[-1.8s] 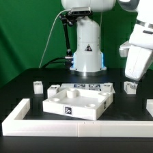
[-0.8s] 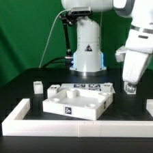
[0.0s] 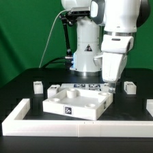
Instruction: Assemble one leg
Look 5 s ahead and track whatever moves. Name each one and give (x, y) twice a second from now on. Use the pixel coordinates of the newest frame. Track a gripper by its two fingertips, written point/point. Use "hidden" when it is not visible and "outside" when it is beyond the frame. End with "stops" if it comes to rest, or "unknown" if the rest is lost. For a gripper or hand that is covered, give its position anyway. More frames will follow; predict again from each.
white square tabletop: (79, 103) (79, 103) (79, 103) (79, 103) (79, 103) (78, 104) (78, 104) (82, 105) (87, 105) (102, 107) (117, 109)
gripper: (112, 91)/(116, 84) (106, 90)/(109, 86) (101, 91)/(105, 86) (86, 94)/(92, 89) (85, 100)/(92, 94) (88, 97)/(89, 96) (88, 97)/(89, 97) (88, 97)/(89, 97) (90, 98)/(90, 97) (97, 99)/(97, 98) (114, 101)/(114, 101)

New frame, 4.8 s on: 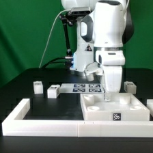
white square tabletop: (113, 109) (122, 111) (125, 113) stops
gripper: (107, 100)/(107, 99) (116, 102)/(116, 102) (119, 104)/(119, 104) (119, 105)/(118, 103) (121, 107)/(117, 101) (121, 107)/(117, 100) (119, 86)/(117, 81) (115, 85)/(121, 81) (113, 86)/(128, 84) (119, 85)/(138, 84) (121, 84)/(140, 83)

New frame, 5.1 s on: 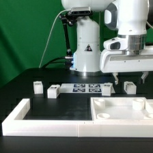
white table leg: (130, 88) (130, 88) (130, 88) (130, 88) (130, 88) (129, 88) (130, 82) (131, 77) (130, 74) (128, 75) (130, 76)
gripper: (120, 84)/(139, 83) (119, 80)/(138, 79) (120, 80)/(138, 79) (121, 87)/(139, 86) (121, 87)/(138, 87) (126, 87)/(133, 87) (126, 86)/(134, 85) (127, 71)/(135, 70) (127, 75)/(135, 74) (123, 73)/(132, 72) (125, 72)/(135, 72)

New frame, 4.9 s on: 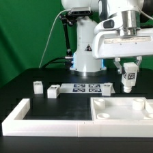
white table leg: (129, 76) (131, 76) (141, 77) (146, 81) (147, 85) (150, 94) (151, 101) (152, 103) stops
gripper: (124, 73)/(134, 72) (125, 72)/(135, 71) (136, 73)/(146, 72) (139, 76)/(150, 75) (141, 80)/(152, 79) (144, 90)/outside (144, 97)/outside (146, 98)/outside (139, 99)/outside (139, 98)/outside (139, 95)/outside

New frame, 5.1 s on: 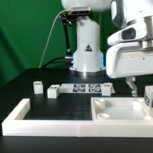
white table leg: (152, 103) (152, 103) (151, 103) (152, 103) (151, 103) (151, 103) (149, 103) (149, 103) (149, 103) (150, 103) (151, 104)
gripper: (140, 95)/outside (136, 96)/outside (144, 96)/outside (145, 95)/outside (148, 93)/outside (150, 93)/outside (144, 92)/outside (137, 95)/outside (136, 97)/outside (144, 97)/outside (145, 96)/outside

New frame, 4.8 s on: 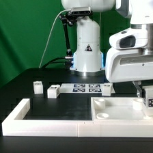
gripper: (144, 97)/outside (145, 96)/outside (147, 95)/outside (147, 94)/outside (142, 94)/outside (138, 96)/outside (136, 98)/outside (142, 98)/outside (145, 98)/outside (144, 98)/outside (146, 97)/(152, 100)

